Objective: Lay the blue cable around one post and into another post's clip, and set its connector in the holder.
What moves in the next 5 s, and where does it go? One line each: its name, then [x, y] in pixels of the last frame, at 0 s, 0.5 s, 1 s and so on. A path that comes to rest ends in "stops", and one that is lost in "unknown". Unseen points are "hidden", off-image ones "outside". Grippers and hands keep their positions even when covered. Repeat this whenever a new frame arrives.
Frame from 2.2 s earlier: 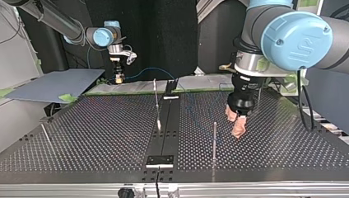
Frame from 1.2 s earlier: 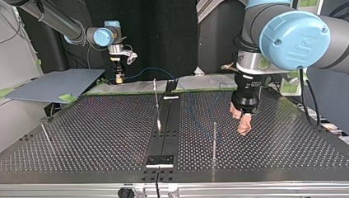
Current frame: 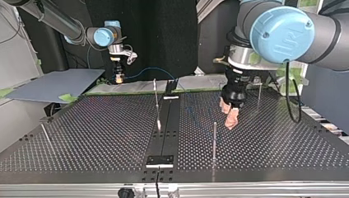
blue cable: [190, 101] [190, 101] [189, 100] [190, 101] [193, 100] [195, 100] [196, 99] [197, 99] stops
cable connector: [119, 79] [119, 78] [118, 77] [120, 79] [125, 81] [130, 81] [132, 81] [134, 81] stops
robot's left gripper: [230, 110] [207, 96] [193, 79] [184, 59] [188, 48] [183, 45] [176, 44] [172, 50] [164, 59] [164, 63] [167, 68]
robot's right gripper: [121, 79] [120, 78] [119, 76] [121, 81] [126, 81] [131, 81] [134, 81] [135, 81] stops

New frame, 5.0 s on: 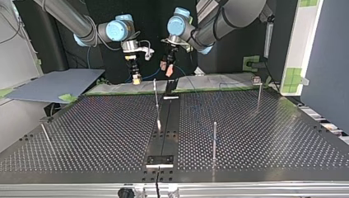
blue cable: [200, 99] [201, 99] [203, 98] [202, 100] [198, 99] [200, 100] [199, 100] [197, 101] [197, 102] [194, 103] [192, 104]
cable connector: [136, 80] [137, 79] [134, 80] [128, 78] [123, 79] [122, 81] [119, 84] [119, 85] [120, 85] [119, 87] [117, 88]
robot's left gripper: [167, 68] [167, 71] [169, 71] [166, 75] [167, 74] [168, 76] [164, 80] [165, 81] [167, 85] [167, 87] [166, 91]
robot's right gripper: [138, 80] [138, 80] [135, 80] [129, 78] [124, 79] [123, 81] [120, 85] [121, 84] [122, 84] [121, 86] [119, 87]

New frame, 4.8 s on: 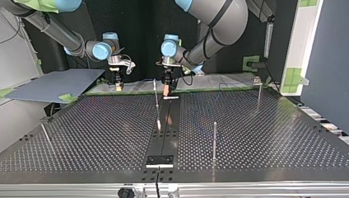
robot's left gripper: [166, 90] [165, 92] [168, 91] [165, 88] [166, 82] [164, 73] [159, 72] [160, 72] [161, 72] [167, 72] [176, 76]

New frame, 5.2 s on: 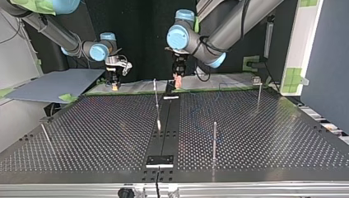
blue cable: [191, 104] [191, 104] [191, 104] [191, 104] [191, 104] [191, 104] [191, 104] [191, 104] [190, 106] [188, 107] [186, 109]
cable connector: [115, 86] [115, 86] [114, 86] [114, 86] [114, 86] [114, 86] [114, 86] [114, 86] [110, 88] [102, 92] [94, 96]
robot's left gripper: [178, 79] [182, 87] [198, 98] [215, 118] [207, 122] [214, 127] [220, 129] stops
robot's right gripper: [117, 86] [116, 86] [116, 86] [115, 86] [115, 86] [115, 86] [116, 86] [116, 86] [114, 87] [106, 85] [98, 92]

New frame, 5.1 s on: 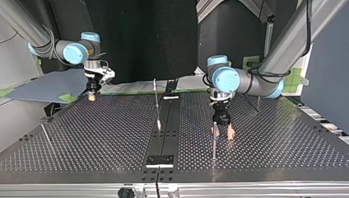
blue cable: [185, 109] [181, 111] [177, 111] [175, 110] [173, 109] [172, 108] stops
cable connector: [93, 96] [77, 106] [63, 110] [57, 109] [48, 108] [44, 109] [46, 111] [47, 112] [44, 114] [40, 115] [40, 115]
robot's right gripper: [95, 95] [80, 105] [66, 109] [61, 108] [51, 106] [45, 109] [49, 111] [51, 111] [46, 113] [42, 114] [42, 115]

